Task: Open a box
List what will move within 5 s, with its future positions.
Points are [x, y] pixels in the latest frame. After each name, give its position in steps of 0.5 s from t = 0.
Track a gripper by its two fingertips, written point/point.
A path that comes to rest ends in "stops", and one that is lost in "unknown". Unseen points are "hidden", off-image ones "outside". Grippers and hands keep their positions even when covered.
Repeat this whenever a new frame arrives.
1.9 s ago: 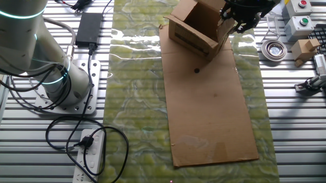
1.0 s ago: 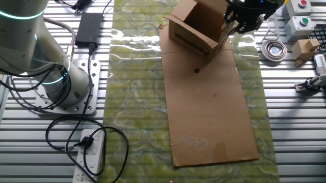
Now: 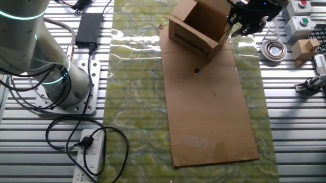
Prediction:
gripper: [227, 33]/[231, 37] [228, 32]/[232, 36] [229, 33]/[233, 37] [230, 34]/[234, 38] [228, 34]/[235, 40] [229, 33]/[238, 40] [230, 33]/[237, 38] [232, 34]/[237, 37] [233, 34]/[237, 38] [233, 36]/[237, 39] [233, 37]/[238, 40]

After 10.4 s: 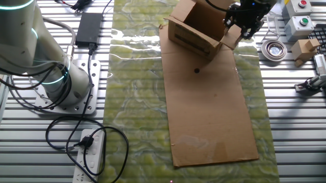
brown cardboard box: [203, 27] [203, 27] [203, 27] [202, 27] [203, 26] [203, 28] [205, 30] [206, 31] [207, 32] stops
gripper: [227, 35]/[236, 41] [226, 34]/[235, 40] [224, 35]/[233, 41] [224, 37]/[230, 41] [225, 39]/[226, 40] [225, 41]/[226, 42] [228, 43]/[229, 43] [229, 45]/[230, 45] [228, 44]/[232, 46] [226, 34]/[239, 44] [219, 26]/[233, 37]

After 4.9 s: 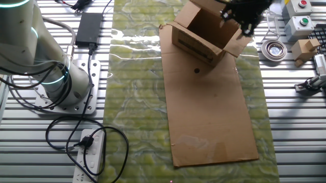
gripper: [222, 28]/[235, 39] [210, 24]/[223, 35] [206, 24]/[214, 31] [205, 25]/[213, 31] [205, 25]/[213, 31] [205, 25]/[213, 31] [205, 25]/[213, 31] [207, 26]/[216, 33] [225, 44]/[235, 50] [226, 44]/[240, 52] [226, 41]/[241, 50]

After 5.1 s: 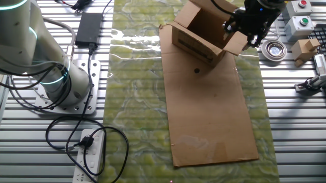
gripper: [226, 41]/[242, 50] [222, 34]/[236, 43] [206, 25]/[220, 34] [204, 27]/[214, 34] [200, 27]/[209, 33] [198, 27]/[206, 33] [196, 26]/[204, 33] [194, 24]/[202, 31] [193, 22]/[201, 30] [193, 19]/[200, 27] [192, 16]/[199, 24]

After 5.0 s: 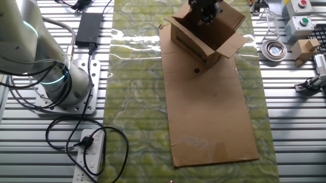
gripper: [192, 15]/[199, 23] [192, 9]/[198, 18] [190, 7]/[195, 16] [187, 2]/[195, 16] [187, 2]/[194, 15] [187, 2]/[195, 15] [186, 2]/[196, 15] [185, 2]/[196, 15] [182, 1]/[192, 14] [178, 1]/[188, 13] [177, 2]/[187, 14]

